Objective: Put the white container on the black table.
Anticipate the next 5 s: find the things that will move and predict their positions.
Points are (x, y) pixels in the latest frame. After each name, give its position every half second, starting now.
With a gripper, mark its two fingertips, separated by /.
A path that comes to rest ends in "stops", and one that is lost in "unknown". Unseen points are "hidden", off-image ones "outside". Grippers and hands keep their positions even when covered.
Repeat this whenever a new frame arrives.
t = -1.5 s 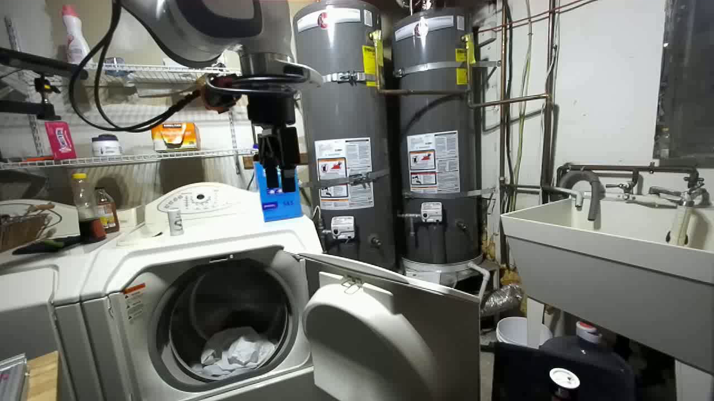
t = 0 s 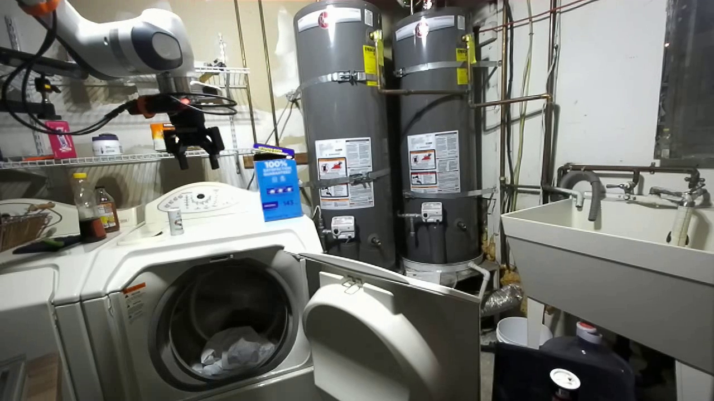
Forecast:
small white cylindrical container: (175, 222) (175, 222) (175, 222) (175, 222) (175, 222) (175, 222) (175, 222) (175, 222) (175, 222) (188, 213) (214, 214)
gripper: (217, 169)/(189, 170) (213, 169)/(184, 169) (225, 170)/(196, 175) (220, 175)/(192, 181) (198, 181)/(171, 187) (192, 195)/(165, 198) (184, 207)/(156, 211) (189, 211)/(162, 215) (184, 214)/(168, 216) (189, 207)/(177, 209) (226, 206)/(215, 208)

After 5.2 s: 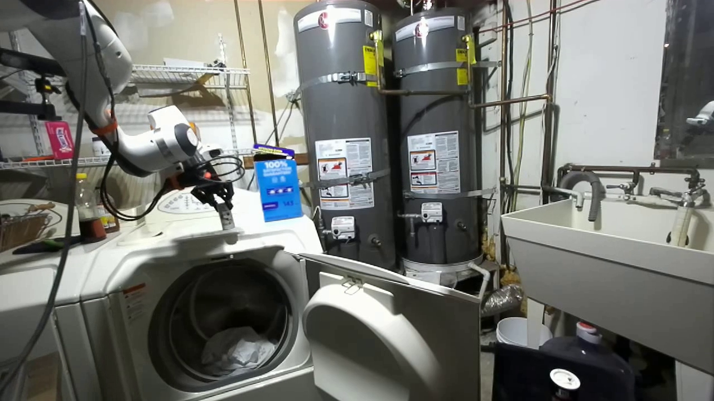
small white cylindrical container: (225, 216) (243, 213) (275, 215) (315, 220) (340, 230) (397, 245) (413, 300) (426, 358) (451, 382) (479, 397) hidden
gripper: (230, 207)/(219, 209) (234, 207)/(223, 209) (299, 204)/(290, 206) (321, 210)/(313, 212) (339, 214)/(333, 216) (400, 230)/(397, 229) (442, 313)/(445, 303) (436, 362)/(443, 347) (442, 366)/(451, 350) outside outside

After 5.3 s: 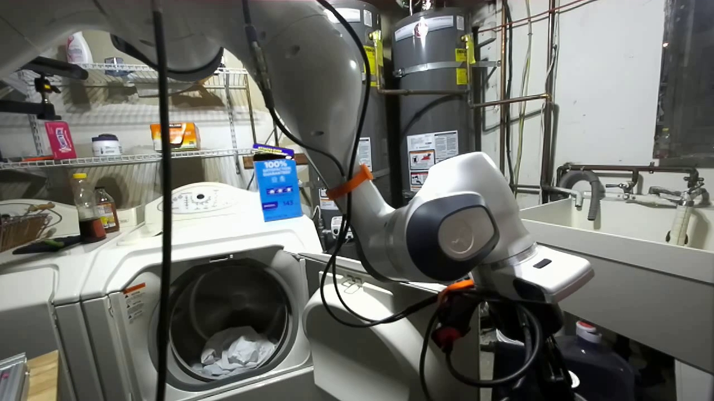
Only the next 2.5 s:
gripper: outside outside outside outside outside outside/(574, 363)

